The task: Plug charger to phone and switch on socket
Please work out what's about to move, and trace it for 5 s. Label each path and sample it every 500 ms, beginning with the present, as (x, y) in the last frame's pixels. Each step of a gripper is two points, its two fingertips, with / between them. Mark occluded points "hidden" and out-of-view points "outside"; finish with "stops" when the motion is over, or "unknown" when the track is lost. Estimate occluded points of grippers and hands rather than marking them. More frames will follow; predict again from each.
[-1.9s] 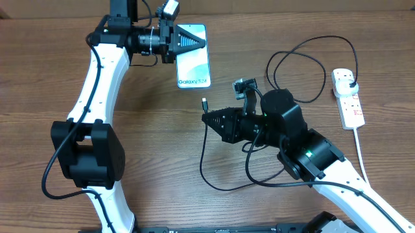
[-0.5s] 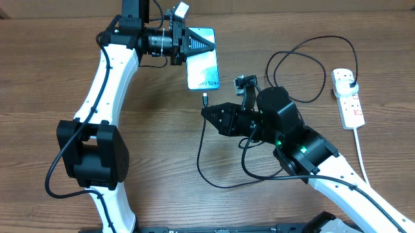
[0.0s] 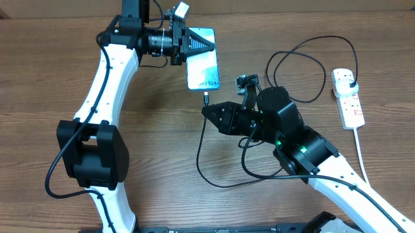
robot's left gripper: (213, 46)/(213, 46) (213, 46)/(213, 46) (216, 48)/(216, 47) (216, 48)/(216, 47) (216, 48)/(216, 47) (218, 49)/(218, 48) (218, 48)/(218, 48) (218, 48)/(218, 48) (218, 48)/(218, 48) (222, 50)/(222, 50) (223, 50)/(223, 50)

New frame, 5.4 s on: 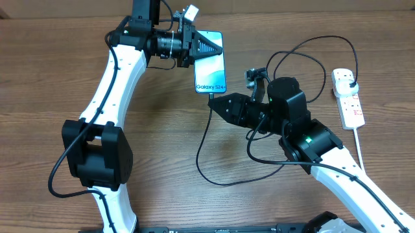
Galaxy smartphone: (209, 62) (197, 79) (192, 95) (187, 104) stops
black charger cable plug: (211, 96) (198, 112) (192, 122) (188, 128) stops
robot's left gripper: (220, 50)/(220, 50) (207, 69)/(207, 69) (199, 87)/(199, 87) (193, 97)/(193, 97) (190, 98)/(193, 97) (188, 98)/(196, 95) (180, 99)/(190, 96) (171, 98)/(182, 97) (151, 65)/(164, 63) (134, 61)/(162, 57) (129, 67)/(167, 62)
robot's right gripper: (205, 102)/(210, 103) (206, 108)/(215, 110) (211, 118)/(220, 120) (212, 120)/(222, 122) (212, 120)/(222, 121) (212, 120)/(222, 121) (212, 120)/(222, 121) (212, 121)/(223, 122) (220, 129)/(230, 129) (269, 118)/(270, 119) (349, 91)/(349, 91)

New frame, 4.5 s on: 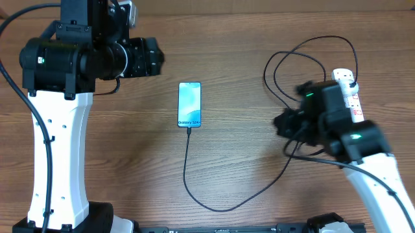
robot's right gripper: (275, 116)/(275, 116) (353, 90)/(353, 90) (378, 85)/(378, 85) (376, 84)/(376, 84) (366, 86)/(366, 86) (354, 85)/(354, 85) (356, 83)/(356, 83) (354, 84)/(354, 84) (353, 84)/(353, 84) (353, 85)/(353, 85) (350, 85)/(350, 85)

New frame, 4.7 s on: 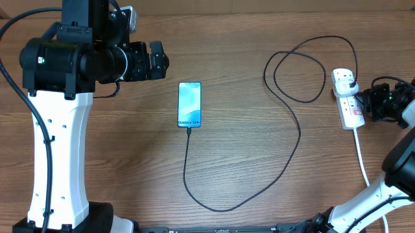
robot's right gripper: (353, 85)/(353, 85) (344, 87)/(344, 87) (350, 87)/(350, 87) (391, 68)/(391, 68) (347, 57)/(347, 57) (321, 92)/(321, 92) (301, 127)/(340, 130) (300, 129)/(339, 132) (313, 107)/(352, 111) (302, 114)/(337, 111) (292, 127)/(324, 122)

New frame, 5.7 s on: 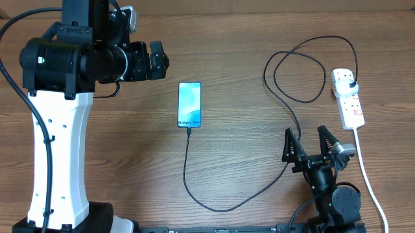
robot's left gripper: (130, 67)/(167, 63) (130, 67)/(167, 63) (129, 67)/(167, 63) (130, 67)/(167, 63) (130, 67)/(167, 63) (125, 65)/(164, 60) (116, 81)/(153, 79) (115, 110)/(153, 117) (121, 131)/(156, 140) stops

